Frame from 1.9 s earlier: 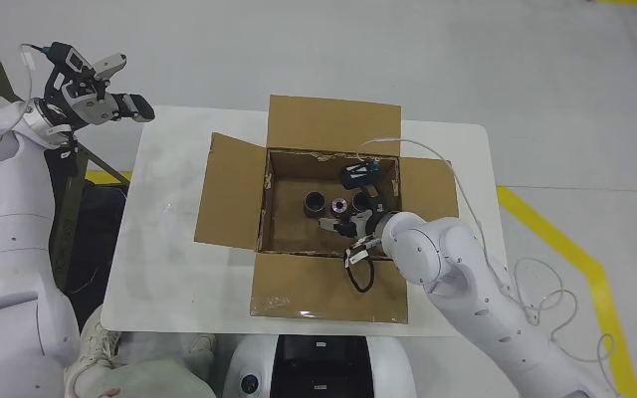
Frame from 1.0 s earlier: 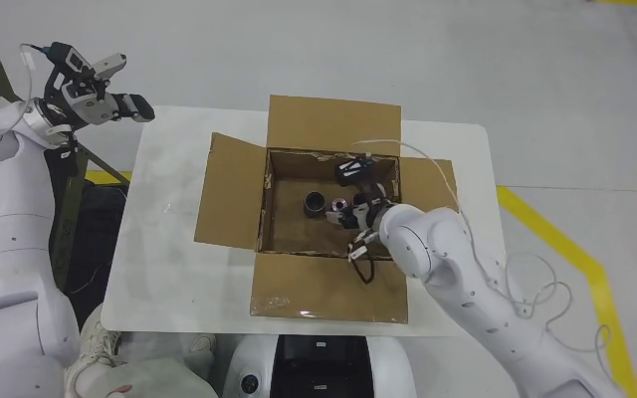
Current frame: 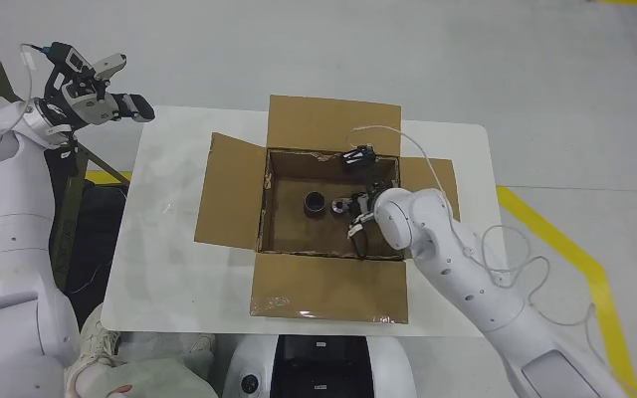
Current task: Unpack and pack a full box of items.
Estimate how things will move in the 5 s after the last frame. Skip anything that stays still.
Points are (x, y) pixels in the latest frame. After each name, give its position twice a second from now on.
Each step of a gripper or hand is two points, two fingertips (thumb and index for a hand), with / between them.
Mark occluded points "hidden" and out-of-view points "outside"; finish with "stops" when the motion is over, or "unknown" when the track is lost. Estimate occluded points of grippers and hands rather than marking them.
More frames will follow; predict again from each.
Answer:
hollow metal cylinder: hidden hidden hidden hidden hidden hidden hidden hidden (361, 196) (367, 198) (383, 197)
robot's right gripper: (339, 202)/(378, 188) (341, 200)/(379, 189) (345, 198)/(376, 190) (350, 194)/(369, 190) (351, 188)/(371, 184) (341, 188)/(376, 182) (341, 194)/(382, 188) (348, 192)/(368, 189) (348, 188)/(368, 185) (352, 195)/(375, 188) (368, 195)/(393, 188)

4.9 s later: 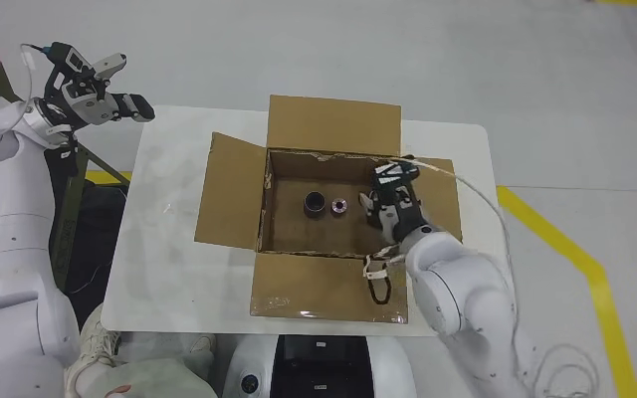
hollow metal cylinder: (375, 200) (415, 187) (467, 187) (469, 194) (471, 202) (470, 206) (468, 207) (469, 207) stops
robot's right gripper: (363, 195)/(387, 187) (406, 183)/(432, 180) (463, 179)/(488, 182) (483, 185)/(507, 191) (478, 193)/(499, 199) (465, 198)/(485, 205) (464, 198)/(484, 206) (469, 196)/(488, 204) (470, 197)/(488, 205) (469, 197)/(487, 206) (463, 188)/(499, 207)

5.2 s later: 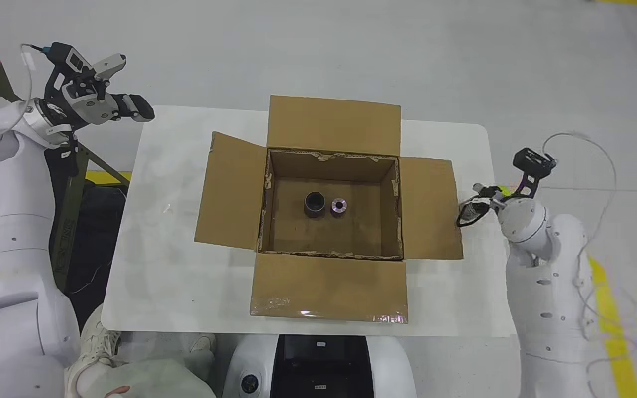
robot's right gripper: (472, 183)/(508, 204) (472, 161)/(517, 185) (437, 166)/(496, 176) (389, 192)/(452, 183) (343, 218)/(399, 189) (318, 229)/(368, 190) (319, 224)/(368, 188) (319, 225)/(355, 191) (326, 217)/(354, 192) (328, 216)/(349, 198) (334, 211)/(343, 204)

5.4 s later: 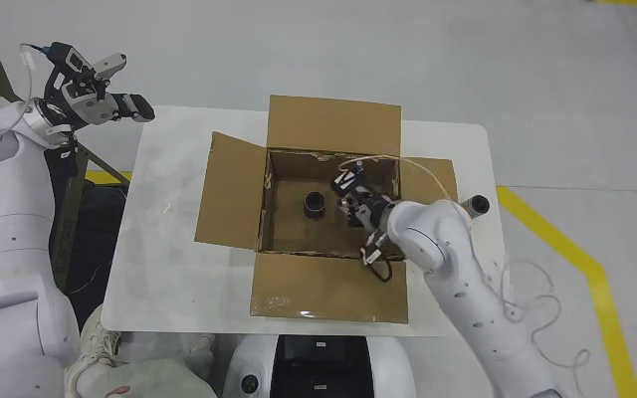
small silver metal bushing: (345, 203) (365, 200) (395, 199) (415, 201) (419, 203) (440, 209) (475, 219) (479, 235) (476, 238) (472, 236) (468, 235)
robot's right gripper: (341, 206)/(350, 198) (360, 203)/(371, 194) (391, 204)/(403, 197) (415, 207)/(427, 202) (415, 207)/(427, 202) (417, 205)/(430, 200) (471, 216)/(484, 214) (477, 238)/(490, 237) (464, 235)/(475, 236) (461, 232)/(472, 233) (454, 231)/(477, 234)

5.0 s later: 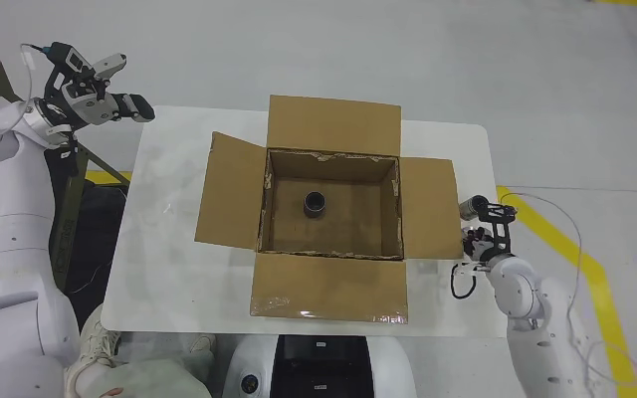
robot's right gripper: (454, 231)/(477, 234) (473, 222)/(506, 227) (472, 208)/(514, 208) (416, 210)/(460, 193) (365, 222)/(416, 190) (364, 222)/(418, 189) (353, 227)/(408, 187) (308, 229)/(350, 181) (300, 220)/(339, 177) (293, 223)/(330, 183) (293, 218)/(323, 186)

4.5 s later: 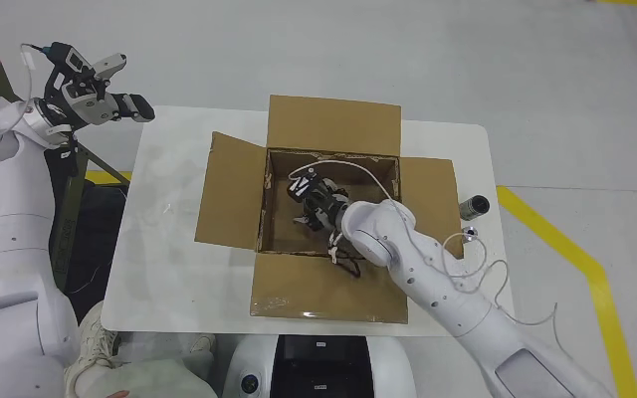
hollow metal cylinder: (315, 204) (315, 204) (320, 203) (329, 202) (341, 201) (392, 194) (433, 197) (460, 210) (485, 225) (482, 236) (478, 243)
robot's right gripper: (293, 223)/(330, 183) (294, 217)/(322, 186) (298, 207)/(312, 191) (306, 207)/(322, 190) (329, 205)/(348, 187) (376, 197)/(400, 183) (425, 195)/(452, 187) (468, 199)/(495, 197) (482, 216)/(507, 218) (480, 228)/(503, 231) (471, 237)/(492, 240)

